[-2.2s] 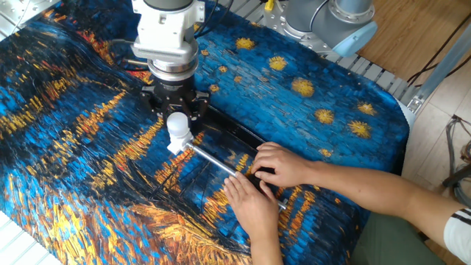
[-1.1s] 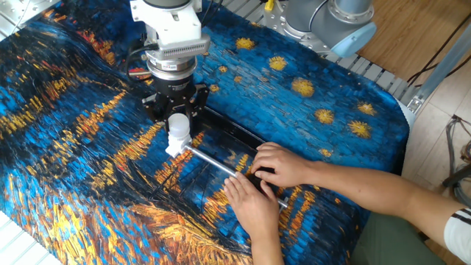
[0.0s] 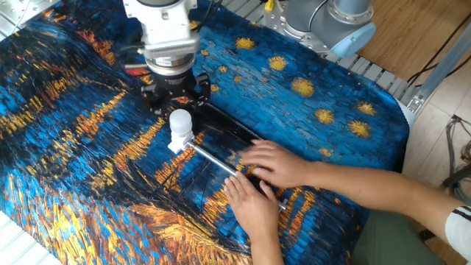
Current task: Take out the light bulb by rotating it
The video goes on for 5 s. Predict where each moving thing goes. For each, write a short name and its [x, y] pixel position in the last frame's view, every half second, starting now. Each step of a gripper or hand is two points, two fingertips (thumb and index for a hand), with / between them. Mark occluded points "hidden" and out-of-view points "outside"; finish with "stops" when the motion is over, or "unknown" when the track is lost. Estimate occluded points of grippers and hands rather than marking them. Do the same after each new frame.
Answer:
hand on the right: [254, 171]/[241, 161] [204, 157]/[189, 138] [249, 173]/[248, 169] stops
gripper: [196, 111]/[167, 118] [201, 110]/[175, 107] [200, 115]/[177, 108] [196, 118]/[175, 110] [195, 120]/[175, 111] [197, 119]/[179, 110] [194, 119]/[180, 112] [189, 119]/[178, 113] [185, 118]/[179, 115] [182, 121]/[179, 119] [180, 120]/[180, 120]

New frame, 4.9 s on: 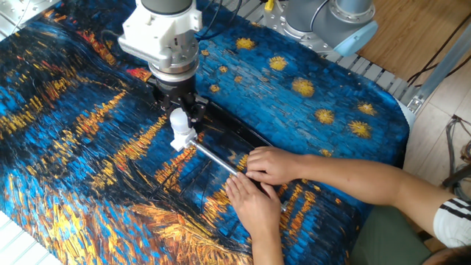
gripper: [180, 119]/[180, 119] [179, 121]/[179, 121] [180, 124]/[179, 124] [182, 124]/[172, 127] [187, 114]/[158, 126] [185, 108]/[156, 119] [196, 110]/[172, 108] [198, 117]/[177, 111] [195, 122]/[175, 115] [192, 123]/[176, 117] [185, 123]/[179, 120]

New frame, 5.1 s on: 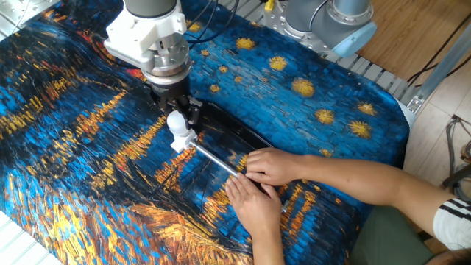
white light bulb: [177, 123] [174, 125] [173, 126] [173, 127] [173, 128] [173, 129] [173, 130] [173, 133] [173, 135] [173, 133] [173, 129]
gripper: [181, 123]/[180, 122] [176, 125]/[176, 125] [175, 124]/[175, 124] [172, 125]/[171, 124] [171, 126]/[171, 126] [172, 128]/[171, 128] [172, 129]/[172, 129] [173, 132]/[173, 132] [173, 136]/[173, 136] [184, 124]/[155, 133] [182, 119]/[156, 125]

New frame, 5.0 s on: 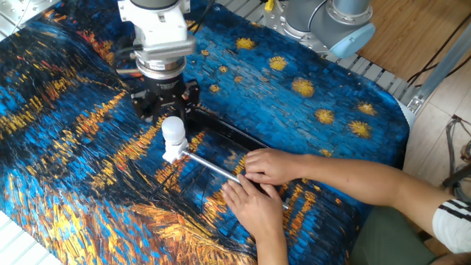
hand on the right: [246, 175]/[245, 170] [203, 164]/[190, 150] [199, 162]/[186, 148] [222, 167]/[214, 158] [244, 172]/[242, 169] stops
gripper: [182, 119]/[157, 125] [190, 113]/[165, 111] [195, 114]/[174, 107] [192, 119]/[173, 110] [192, 122]/[173, 113] [191, 125]/[173, 116] [193, 128]/[171, 116] [191, 129]/[171, 118] [188, 128]/[173, 120] [184, 127]/[175, 122] [180, 127]/[176, 125]

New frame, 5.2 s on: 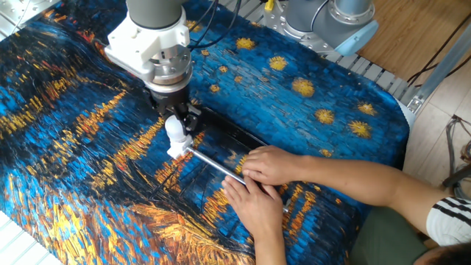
gripper: [178, 127]/[175, 126] [175, 130]/[174, 130] [174, 130]/[173, 130] [173, 129]/[173, 129] [173, 127]/[173, 127] [172, 126]/[171, 126] [169, 126]/[169, 126] [167, 127]/[166, 127] [177, 122]/[153, 131] [180, 117]/[150, 129] [190, 116]/[166, 117]

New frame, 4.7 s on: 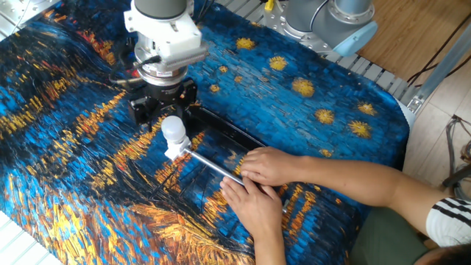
gripper: [181, 116]/[151, 127] [191, 117]/[167, 116] [196, 125]/[174, 117] [193, 129]/[173, 120] [190, 131]/[171, 121] [188, 133]/[172, 125] [182, 132]/[175, 127] [179, 134]/[175, 132] [180, 135]/[174, 133] [174, 131]/[172, 130] [173, 131]/[171, 131]

